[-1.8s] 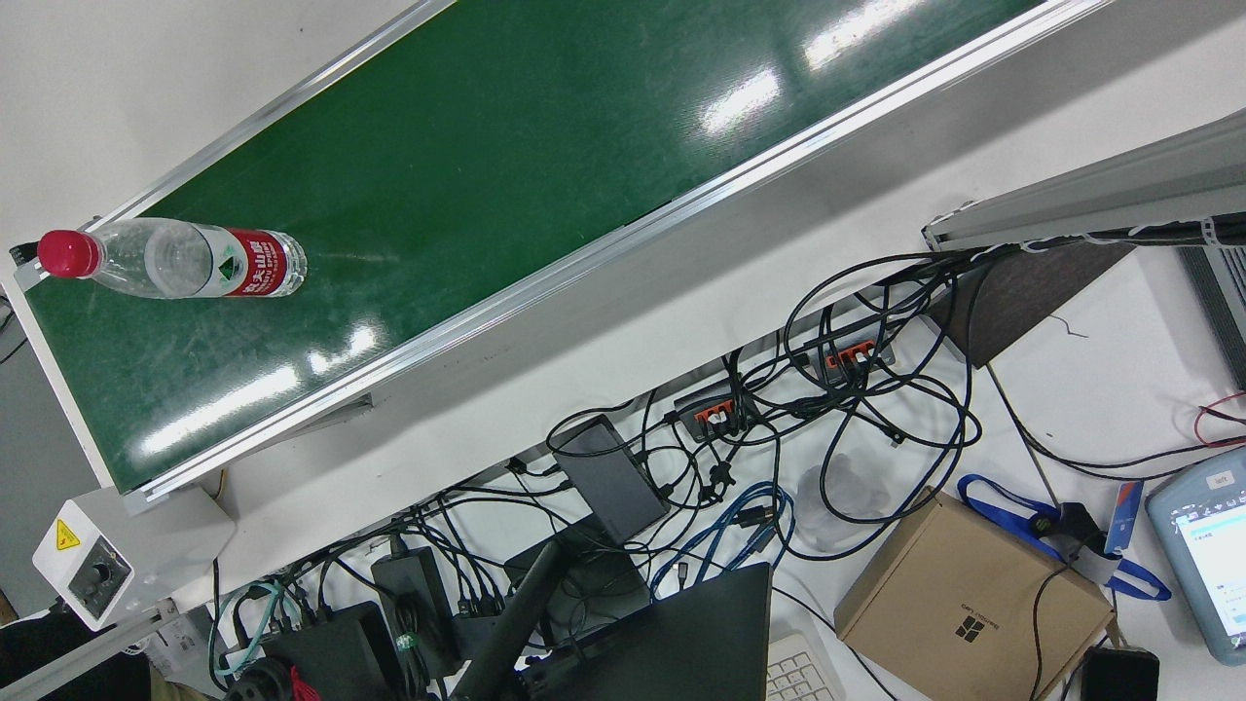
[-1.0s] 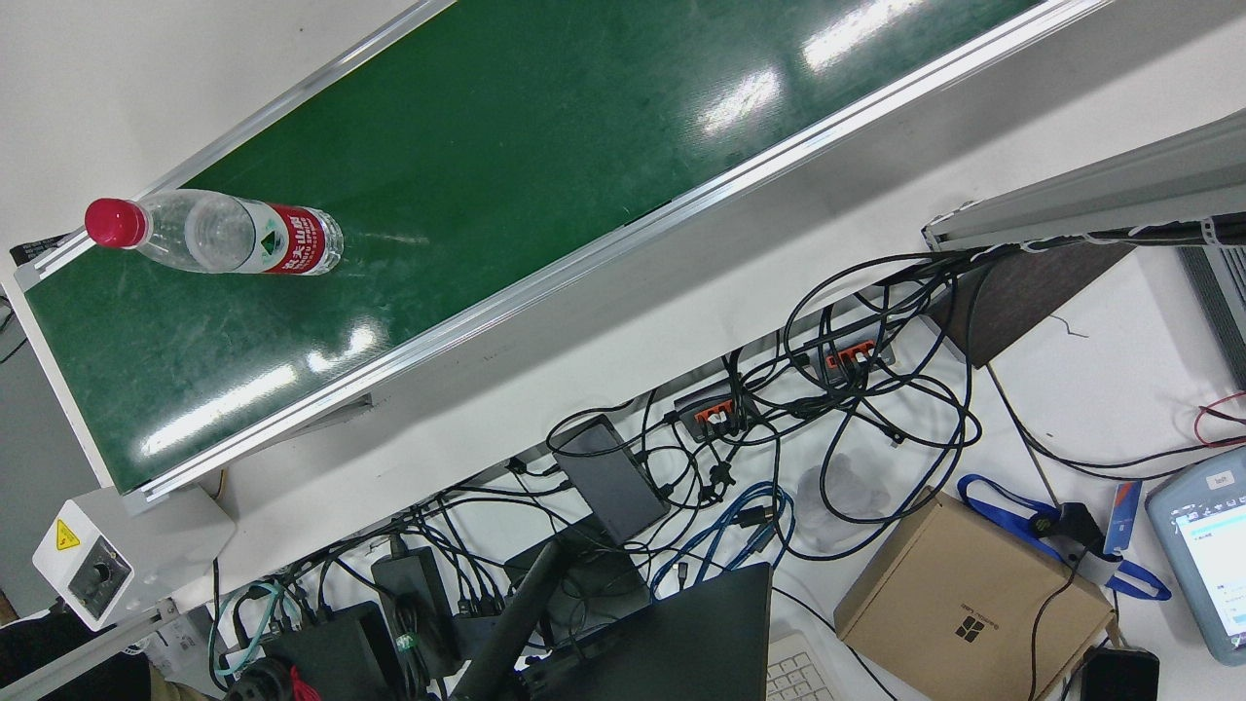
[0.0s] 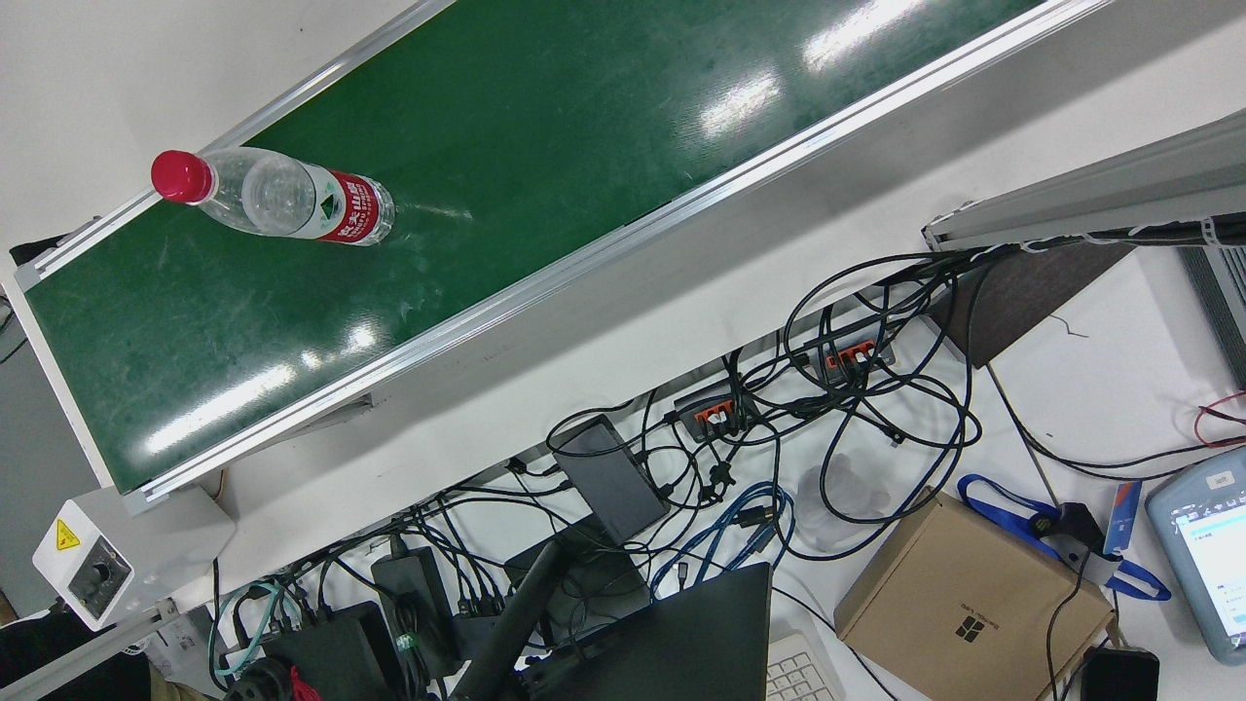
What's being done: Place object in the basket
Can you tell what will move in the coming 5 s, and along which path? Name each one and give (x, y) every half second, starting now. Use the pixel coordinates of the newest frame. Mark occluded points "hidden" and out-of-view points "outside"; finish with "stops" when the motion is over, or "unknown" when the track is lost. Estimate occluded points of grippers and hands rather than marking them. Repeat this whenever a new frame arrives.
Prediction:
clear water bottle with red cap and label: (280, 197) (313, 176) (346, 156) (379, 135) (413, 113) (448, 92) (488, 69) (528, 49) (570, 33) (613, 24) (656, 18)

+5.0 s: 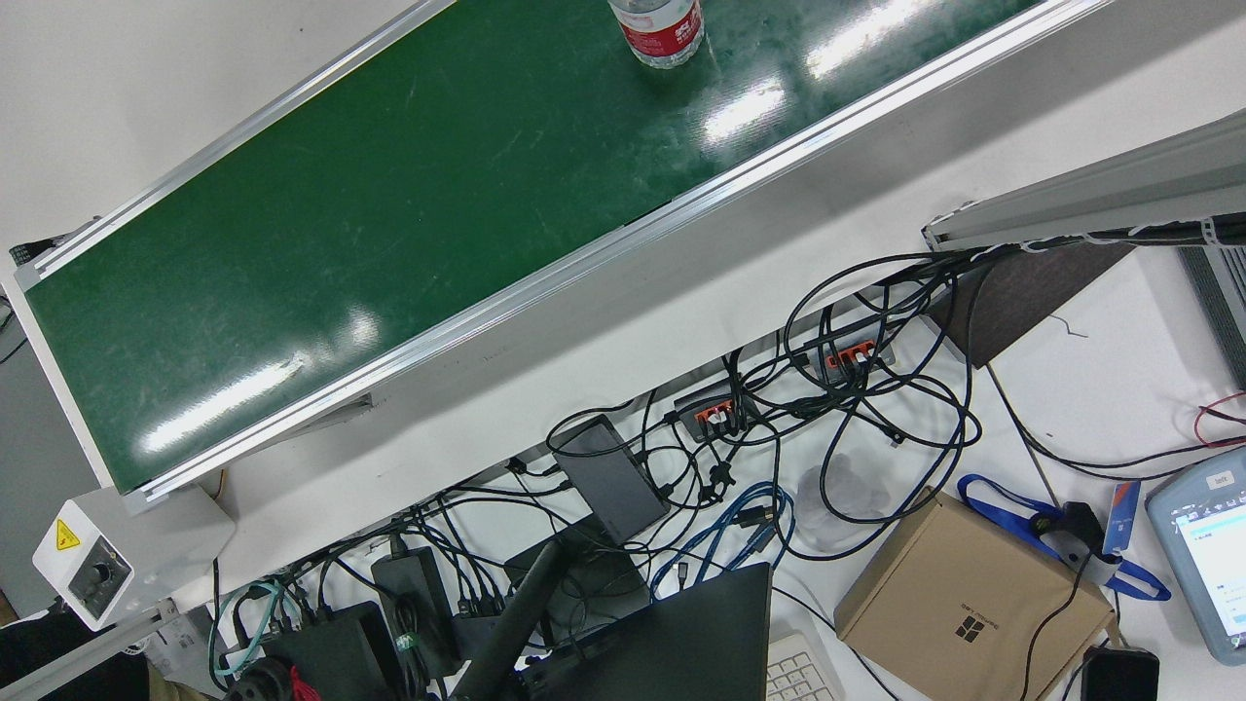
clear water bottle with red cap and label: (656, 18) (694, 12) (733, 6) (761, 2) hidden hidden hidden hidden hidden hidden hidden

